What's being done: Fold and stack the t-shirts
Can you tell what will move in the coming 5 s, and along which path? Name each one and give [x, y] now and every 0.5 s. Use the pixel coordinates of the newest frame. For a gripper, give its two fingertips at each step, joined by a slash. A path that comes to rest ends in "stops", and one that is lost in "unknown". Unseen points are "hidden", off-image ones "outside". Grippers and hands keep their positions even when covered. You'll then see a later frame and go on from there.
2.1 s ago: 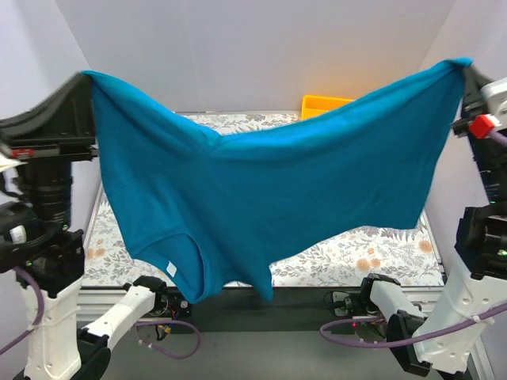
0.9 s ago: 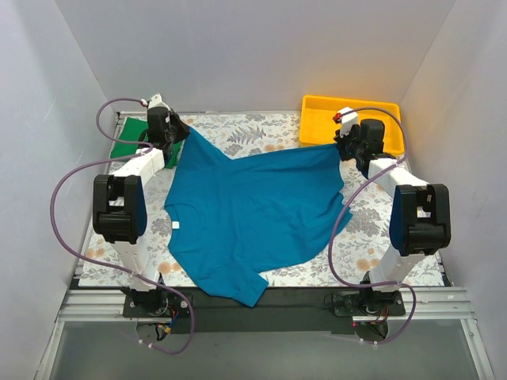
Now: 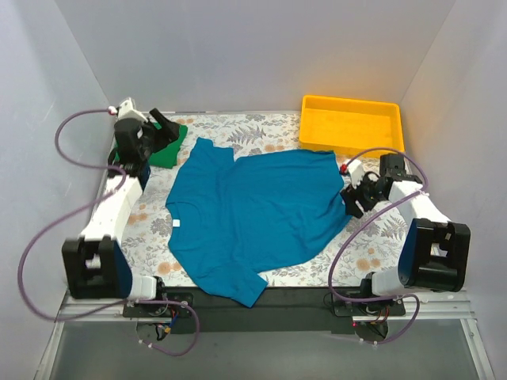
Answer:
teal t-shirt: [252, 216] [251, 216] [257, 217] [260, 218] [260, 218] [260, 218] [262, 220] stops
robot's left gripper: [161, 134]/[178, 125] [165, 171]/[183, 164] [166, 175]/[184, 169] [169, 177]/[186, 170] [183, 179]/[197, 170] [182, 182]/[197, 174] [180, 182]/[196, 175] [181, 186]/[196, 179] [181, 186]/[197, 179] [191, 162]/[202, 155] [199, 143]/[207, 138]
robot's right gripper: [345, 212]/[356, 199] [344, 217]/[353, 211] [363, 232]/[363, 232] [376, 227]/[385, 219] [333, 174]/[343, 170] [338, 179]/[344, 177] [351, 206]/[354, 204] [347, 167]/[358, 165] [346, 166]/[350, 165] [345, 168]/[345, 168] [340, 172]/[340, 172]

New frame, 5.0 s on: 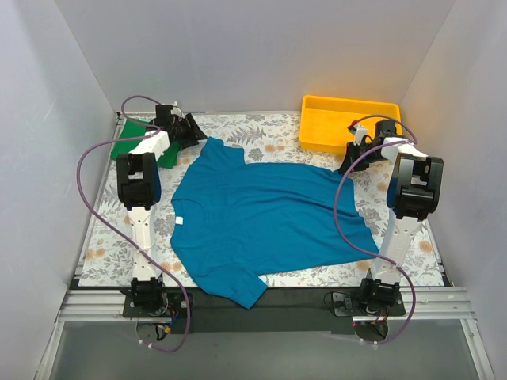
robot's left gripper: [199, 143]/[207, 138] [205, 139]/[212, 136] [212, 140]/[214, 139] [209, 138]/[215, 136] [208, 138]/[216, 135] [216, 140]/[218, 139] [213, 141]/[215, 141] [207, 126]/[208, 126] [197, 130]/[199, 130] [189, 129]/[191, 129] [183, 118]/[184, 118]
robot's right gripper: [340, 172]/[340, 172] [339, 173]/[339, 173] [341, 172]/[341, 172] [342, 172]/[342, 172] [341, 172]/[341, 172] [341, 172]/[341, 172] [341, 172]/[341, 172] [341, 172]/[341, 172] [348, 163]/[348, 163] [344, 158]/[344, 158] [344, 138]/[344, 138]

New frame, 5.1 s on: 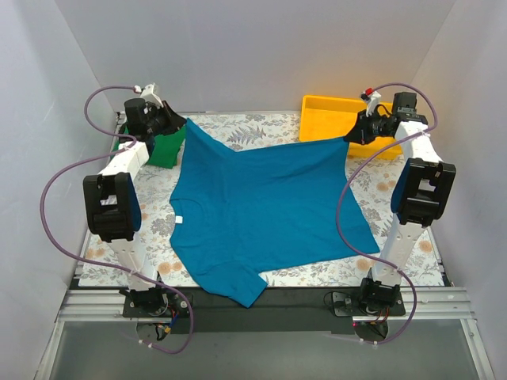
teal t-shirt: [262, 211] [262, 215] [262, 215] [262, 216] [263, 219] [264, 223] [264, 226] [265, 229] stops
robot's left gripper: [184, 120]/[186, 119] [189, 132]/[190, 132] [189, 134]/[190, 133] [188, 142]/[189, 142] [188, 147]/[189, 147] [190, 156]/[191, 156] [194, 166]/[195, 166] [197, 173]/[198, 172] [198, 180]/[199, 180] [200, 187]/[201, 187] [202, 193]/[203, 193]
robot's right gripper: [344, 138]/[344, 138] [341, 147]/[341, 147] [338, 147]/[338, 147] [341, 151]/[341, 151] [344, 154]/[344, 154] [345, 155]/[345, 155] [346, 157]/[346, 157] [349, 164]/[349, 164] [358, 175]/[364, 173] stops

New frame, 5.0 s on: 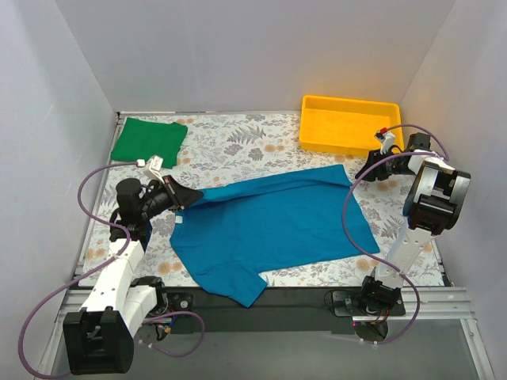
robot's left gripper: [202, 193]/[203, 193] [202, 208]/[208, 205] [210, 203]/[221, 198] [212, 198]/[224, 195] [219, 198]/[223, 197] [224, 196]/[225, 196] [232, 224]/[241, 222] [214, 211]/[230, 210] [210, 219]/[226, 217] [221, 227]/[229, 227] [230, 229]/[241, 229]

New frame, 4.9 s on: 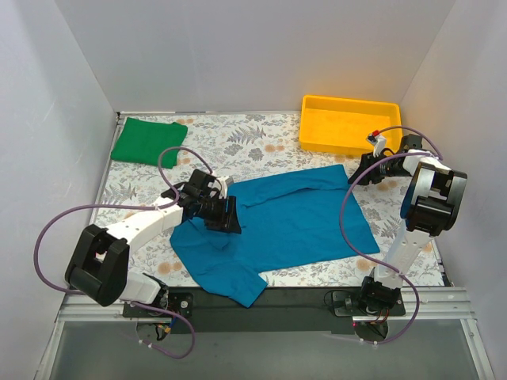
robot's left gripper: [231, 231]/[241, 231] [242, 221]/[251, 222] [244, 221]/[251, 223] [245, 220]/[247, 220] [241, 220]/[248, 222] [244, 222]/[246, 222] [251, 219]/[253, 219] [256, 219]/[259, 219] [229, 202]/[249, 200] [173, 206]/[186, 192] [179, 196]/[188, 186]

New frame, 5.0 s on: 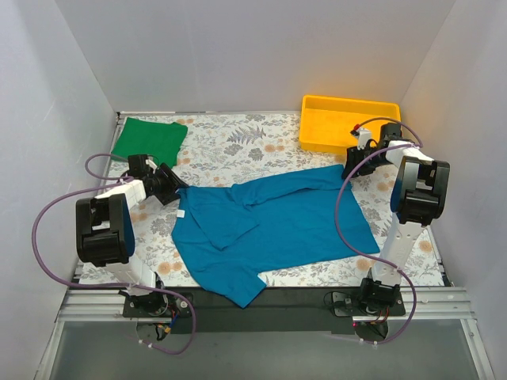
robot's left gripper: [179, 196]/[188, 186] [176, 186]/[185, 177] [181, 189]/[188, 182] [185, 189]/[189, 184] [184, 187]/[186, 185] [174, 190]/[175, 189] [169, 192]/[170, 191] [170, 192]/[171, 190] [169, 188]/[170, 186] [172, 186]/[173, 185] [171, 177]/[177, 170]
robot's right gripper: [341, 177]/[349, 175] [341, 177]/[349, 175] [341, 177]/[349, 175] [341, 177]/[349, 175] [341, 177]/[349, 175] [341, 177]/[348, 175] [339, 177]/[345, 177] [340, 179]/[340, 179] [342, 178]/[342, 178] [344, 175]/[344, 175] [348, 174]/[351, 173]

